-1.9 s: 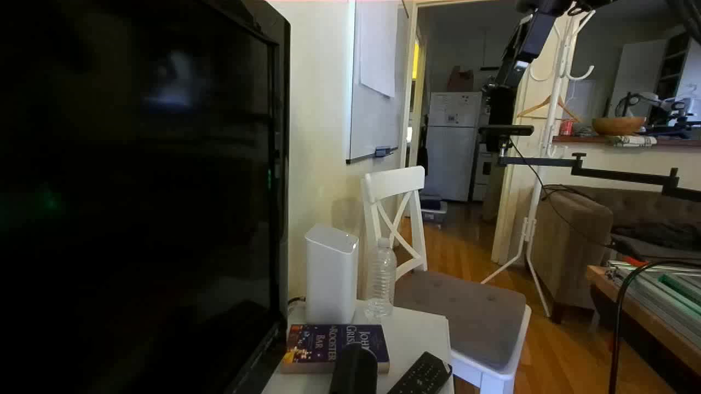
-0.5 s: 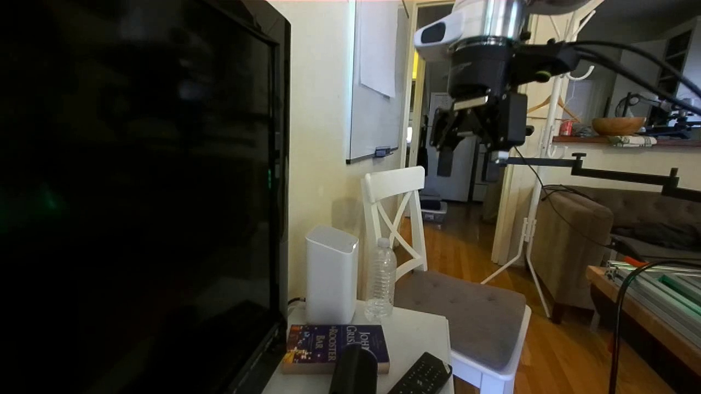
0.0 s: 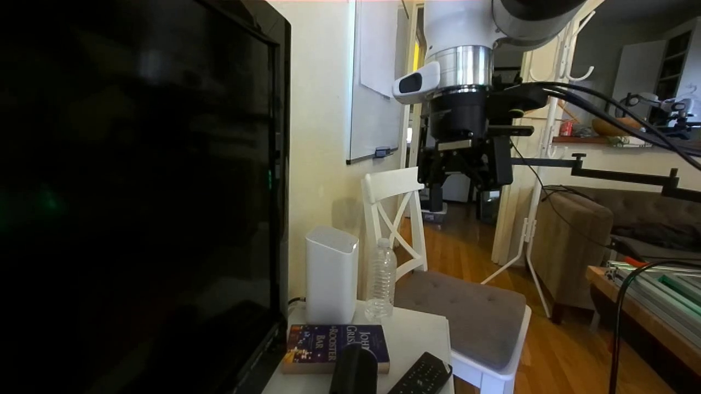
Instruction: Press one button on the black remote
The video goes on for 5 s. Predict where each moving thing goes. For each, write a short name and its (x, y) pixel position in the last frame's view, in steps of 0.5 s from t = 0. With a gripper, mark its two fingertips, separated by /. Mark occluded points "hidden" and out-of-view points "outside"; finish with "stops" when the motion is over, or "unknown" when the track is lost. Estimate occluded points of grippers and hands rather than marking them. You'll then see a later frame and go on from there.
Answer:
gripper: (437, 211)/(480, 219) (434, 240)/(479, 254) (423, 302)/(462, 327) (421, 329)/(433, 342) (422, 336)/(424, 338) (398, 360)/(398, 361) (397, 389)/(398, 389) outside outside (414, 387)/(414, 387) (399, 381)/(399, 382)

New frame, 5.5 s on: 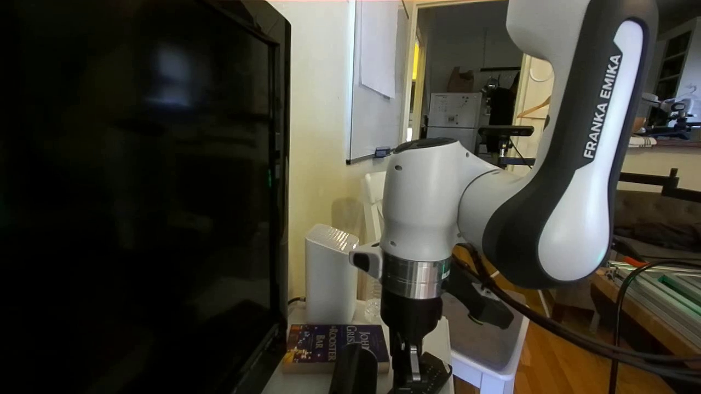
gripper: (400, 393)/outside outside (403, 393)/(404, 393) (398, 392)/(398, 393) outside outside outside outside outside stops

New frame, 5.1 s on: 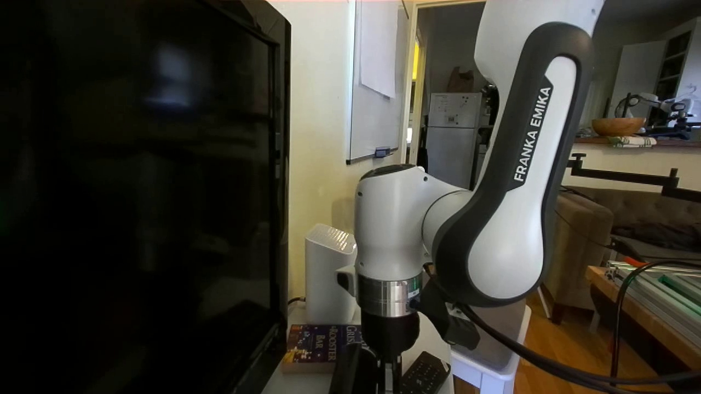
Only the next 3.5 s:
black remote control: (417, 382) (414, 375) (410, 368) (409, 369) (408, 372) stops
gripper: outside outside outside outside outside (409, 385)/outside (420, 292)/(424, 319) (411, 206)/(423, 224)

